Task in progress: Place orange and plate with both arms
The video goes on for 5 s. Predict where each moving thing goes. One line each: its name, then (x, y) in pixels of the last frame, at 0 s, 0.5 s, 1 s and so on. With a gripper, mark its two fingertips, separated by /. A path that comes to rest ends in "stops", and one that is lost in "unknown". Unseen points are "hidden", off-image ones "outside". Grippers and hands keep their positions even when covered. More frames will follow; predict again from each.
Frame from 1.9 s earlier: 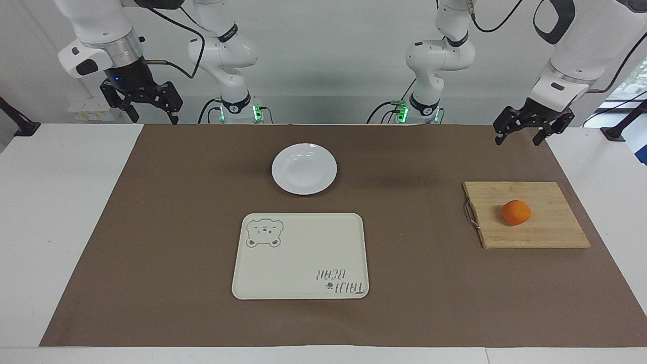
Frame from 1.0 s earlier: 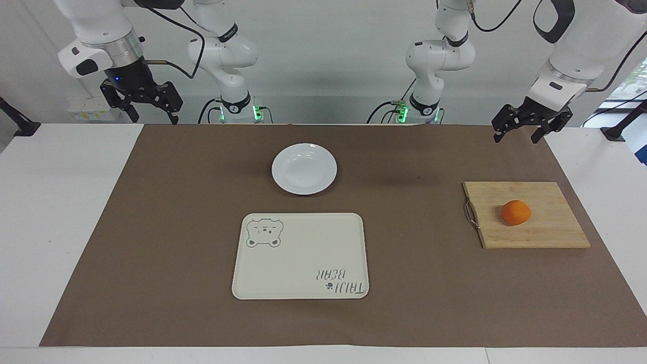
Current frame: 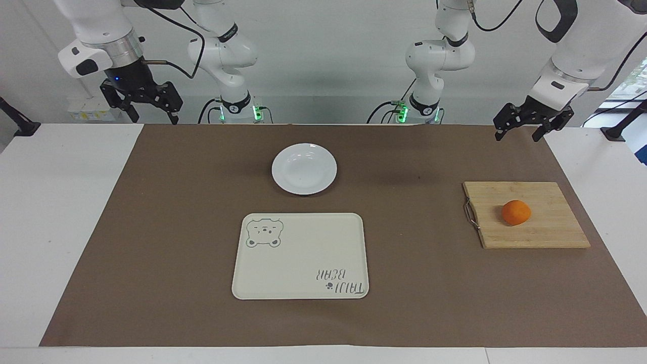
orange: (516, 212) (516, 212) (516, 212) (516, 212) (516, 212) (516, 212) (519, 213) (532, 205) (540, 186) (517, 172) (484, 163)
robot's left gripper: (499, 138)/(534, 138) (507, 153)/(542, 155) (517, 174)/(551, 180) (521, 194)/(553, 204) (511, 207)/(541, 217) (502, 210)/(531, 220) (506, 213)/(530, 221) (519, 206)/(544, 212) (529, 182)/(556, 184) (512, 166)/(539, 166) (467, 166)/(494, 165)

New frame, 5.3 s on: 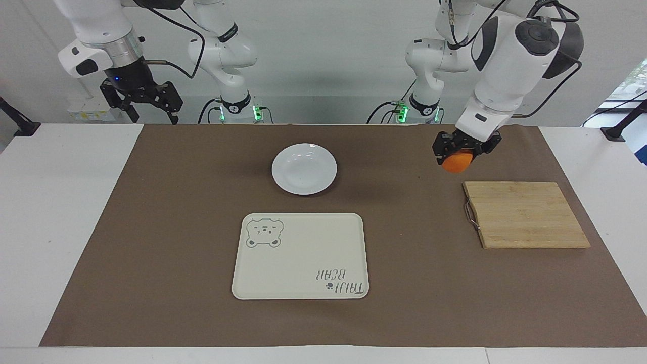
orange: (457, 160) (400, 153) (347, 154) (319, 159) (311, 160) (305, 161) stops
robot's left gripper: (439, 162)/(466, 161) (386, 154)/(412, 153) (330, 160)/(353, 159) (308, 163)/(329, 163) (295, 165)/(315, 165) (293, 166)/(317, 166) (317, 172)/(344, 171) (371, 191)/(400, 190) (428, 185)/(459, 186) (480, 168)/(513, 171) (494, 150)/(530, 151)
robot's right gripper: (137, 119)/(174, 122) (137, 119)/(174, 122) (137, 119)/(174, 122) (137, 119)/(174, 122) (137, 119)/(174, 122) (137, 119)/(174, 122) (130, 118)/(166, 122) (145, 120)/(181, 122) (170, 137)/(201, 135) (203, 154)/(228, 150) (232, 172)/(253, 166)

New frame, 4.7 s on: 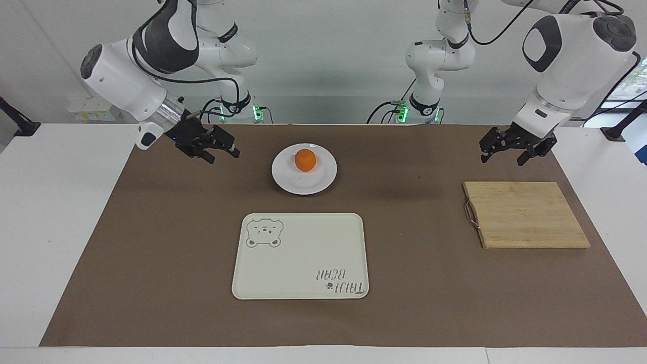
orange: (305, 160) (305, 160) (305, 160) (305, 160) (305, 160) (308, 161) (311, 163) (312, 169) (312, 184) (307, 210) (308, 233)
white plate: (304, 169) (304, 169) (304, 169) (304, 169) (304, 169) (305, 169) (306, 170) (307, 176) (307, 191) (302, 219) (302, 243)
robot's left gripper: (485, 161)/(519, 163) (500, 145)/(536, 147) stops
robot's right gripper: (214, 161)/(237, 156) (243, 174)/(261, 166) (258, 175)/(273, 167) (270, 171)/(285, 164) (273, 167)/(287, 161) (280, 168)/(283, 166) (280, 168)/(281, 167) (281, 173)/(282, 172) (279, 187)/(279, 186) (272, 214)/(272, 213) (272, 237)/(272, 236)

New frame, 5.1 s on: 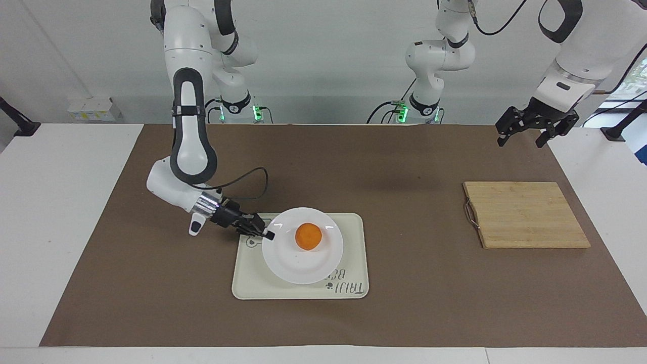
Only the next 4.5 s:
robot's right gripper: (272, 238)/(273, 237) (271, 239)/(272, 238) (267, 242)/(272, 240) (237, 244)/(255, 239) (193, 237)/(221, 234) (161, 193)/(193, 192) (136, 148)/(172, 148) (131, 131)/(169, 131) (137, 129)/(174, 129) (137, 129)/(174, 129)

